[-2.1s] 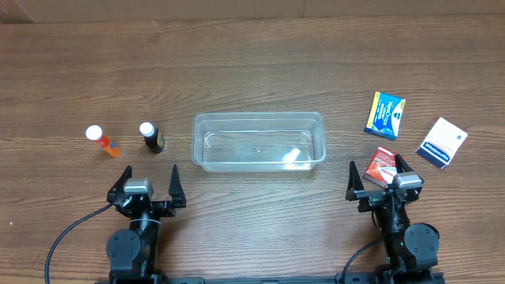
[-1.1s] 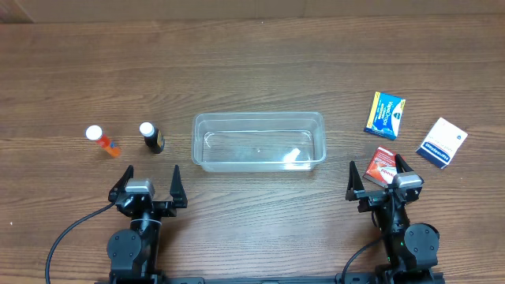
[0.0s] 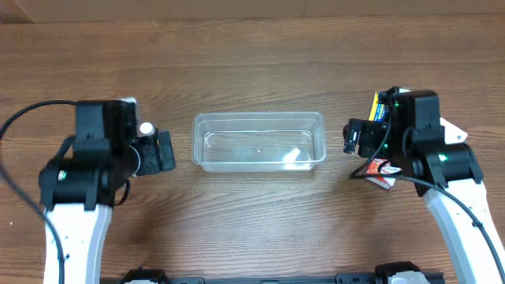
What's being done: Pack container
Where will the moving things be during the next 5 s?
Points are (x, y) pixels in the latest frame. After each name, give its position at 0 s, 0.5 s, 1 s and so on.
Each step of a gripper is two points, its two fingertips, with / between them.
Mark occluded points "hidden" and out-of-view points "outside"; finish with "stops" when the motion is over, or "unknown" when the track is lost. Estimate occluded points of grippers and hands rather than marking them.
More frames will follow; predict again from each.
dark bottle with white cap: (152, 138) (152, 138) (152, 138) (156, 135) (172, 118) (216, 139) (212, 138) stops
orange tube with white cap: hidden (103, 141) (103, 141) (103, 141) hidden (103, 141) (103, 141) (103, 141) (103, 141) (103, 141) (116, 140)
robot's left gripper: (122, 153)/(168, 145) (125, 139)/(166, 130) (136, 131)/(164, 125) (145, 133)/(155, 131) (157, 112)/(168, 111) (210, 130)/(219, 128) (207, 130)/(216, 129) (197, 133)/(220, 129) (67, 131)/(105, 104) (85, 148)/(115, 127) (99, 141)/(108, 135)

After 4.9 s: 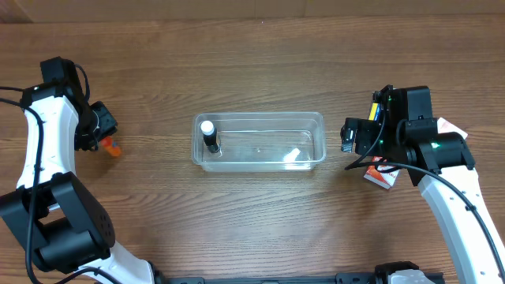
orange tube with white cap: (104, 141) (162, 137) (194, 142) (206, 151) stops
blue and yellow box: (385, 115) (385, 115) (385, 115) (385, 115) (385, 115) (385, 115) (385, 115) (385, 115) (367, 98) (312, 130) (298, 143)
robot's left gripper: (98, 142)/(110, 134) (120, 138)/(130, 134) (197, 141)/(207, 140) (200, 149)/(212, 147) (192, 138)/(214, 135) (112, 123)/(161, 106) (114, 122)/(163, 106) (114, 122)/(163, 106) (114, 123)/(163, 107) stops
robot's right gripper: (342, 139)/(382, 139) (342, 139)/(382, 139) (342, 139)/(382, 139) (342, 139)/(382, 139) (342, 143)/(383, 143) (388, 91)/(429, 101) (367, 115)/(403, 121) (368, 118)/(398, 123) (369, 105)/(395, 108) (292, 144)/(318, 140) (288, 149)/(311, 145)

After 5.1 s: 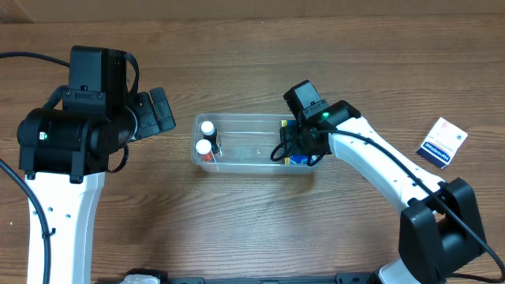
white and navy box: (442, 143) (442, 143) (440, 142) (435, 140) (430, 138) (349, 109) (268, 131) (258, 145) stops
robot's right gripper: (287, 152)/(312, 148) (350, 75)/(396, 82) (436, 123)/(471, 144) (422, 135)/(454, 153) (421, 137)/(444, 151) (315, 103)/(345, 100) (248, 141)/(275, 136) (242, 149)/(278, 143) (328, 84)/(373, 93) (376, 148)/(412, 167) (373, 164)/(398, 176)

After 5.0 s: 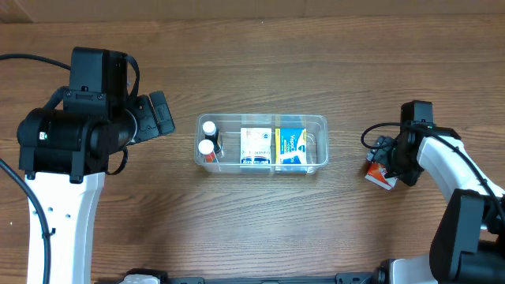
small red box: (384, 169) (367, 150) (323, 120) (301, 145) stops
robot's left gripper: (113, 130)/(163, 114) (113, 130)/(163, 114) (113, 130)/(163, 114) (113, 130)/(163, 114) (112, 111)/(161, 97) (100, 134)/(152, 120) (92, 185)/(146, 175) (88, 201)/(143, 193) (80, 180)/(132, 166) (113, 161)/(160, 159) (126, 167)/(170, 167)
robot's right gripper: (372, 163)/(400, 177) (374, 156)/(396, 167) (293, 129)/(319, 125) (282, 148)/(319, 142) (351, 80)/(392, 86) (376, 95)/(423, 103) (373, 158)/(417, 169) (370, 158)/(413, 168) (363, 160)/(405, 170) (357, 166)/(397, 175) (357, 166)/(397, 175)

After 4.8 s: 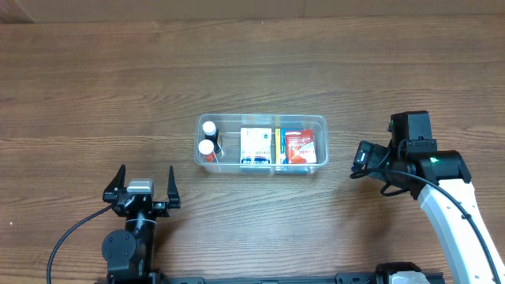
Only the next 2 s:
robot's right gripper: (357, 166)/(397, 175) (357, 166)/(397, 175) (386, 159)/(433, 170) (358, 153)/(405, 144) (345, 168)/(388, 156)

